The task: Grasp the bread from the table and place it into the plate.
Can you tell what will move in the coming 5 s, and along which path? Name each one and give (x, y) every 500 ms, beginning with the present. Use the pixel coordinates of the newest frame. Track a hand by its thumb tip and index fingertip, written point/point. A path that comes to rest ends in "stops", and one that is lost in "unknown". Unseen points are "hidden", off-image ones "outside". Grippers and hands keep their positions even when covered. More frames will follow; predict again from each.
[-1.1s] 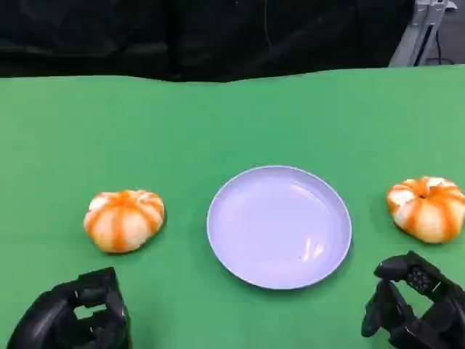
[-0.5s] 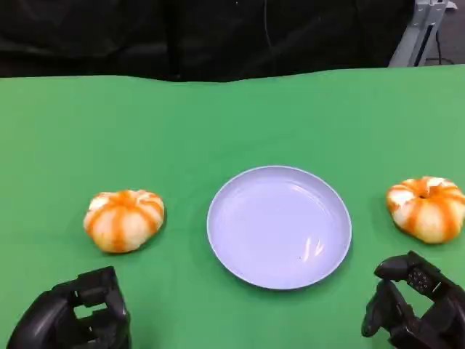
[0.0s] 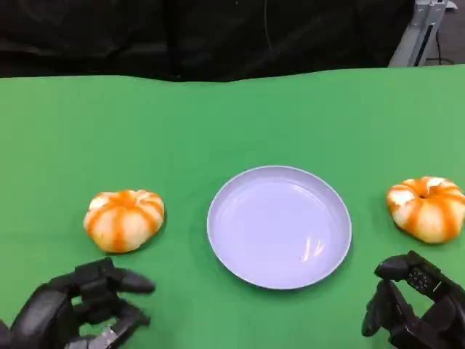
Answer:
orange-striped bread bun: (124, 220) (124, 220) (124, 220) (124, 220) (124, 220) (124, 220) (125, 220) (127, 220) (128, 219) (134, 214) (154, 198)
left black robot hand: (145, 319)/(152, 287) (142, 284)/(148, 230) (139, 249)/(144, 173) (134, 243)/(146, 176) (131, 244)/(145, 182) (120, 250)/(133, 191) (121, 250)/(132, 198) (126, 249)/(136, 199) (129, 248)/(137, 200) (135, 242)/(144, 197) (153, 226)/(160, 182)
right black robot hand: (384, 282)/(376, 273) (382, 281)/(374, 272) (380, 281)/(372, 272) (379, 280)/(371, 271) (377, 281)/(368, 271) stops

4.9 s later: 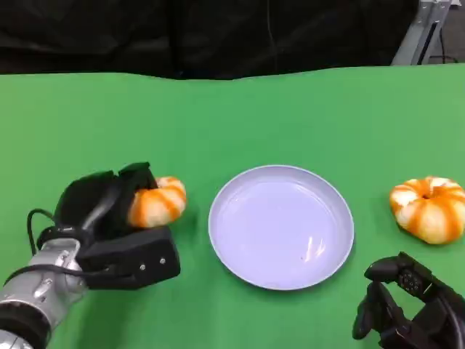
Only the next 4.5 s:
orange-striped bread bun: (148, 203) (177, 177) (241, 189) (263, 209) (267, 211) (263, 217) stops
left black robot hand: (147, 231)/(155, 186) (177, 205)/(182, 164) (235, 219)/(247, 175) (257, 236)/(272, 196) (249, 246)/(278, 197) (243, 240)/(277, 172) (243, 222)/(255, 176) (146, 258)/(153, 292) (103, 300)/(93, 299) (105, 300)/(92, 301)
right black robot hand: (375, 284)/(366, 274) (375, 284)/(366, 273) (375, 284)/(366, 273) (370, 284)/(362, 274) (365, 285)/(356, 276) (365, 284)/(357, 274) (365, 284)/(357, 274) (368, 281)/(359, 272) (376, 277)/(367, 268) (378, 278)/(369, 269)

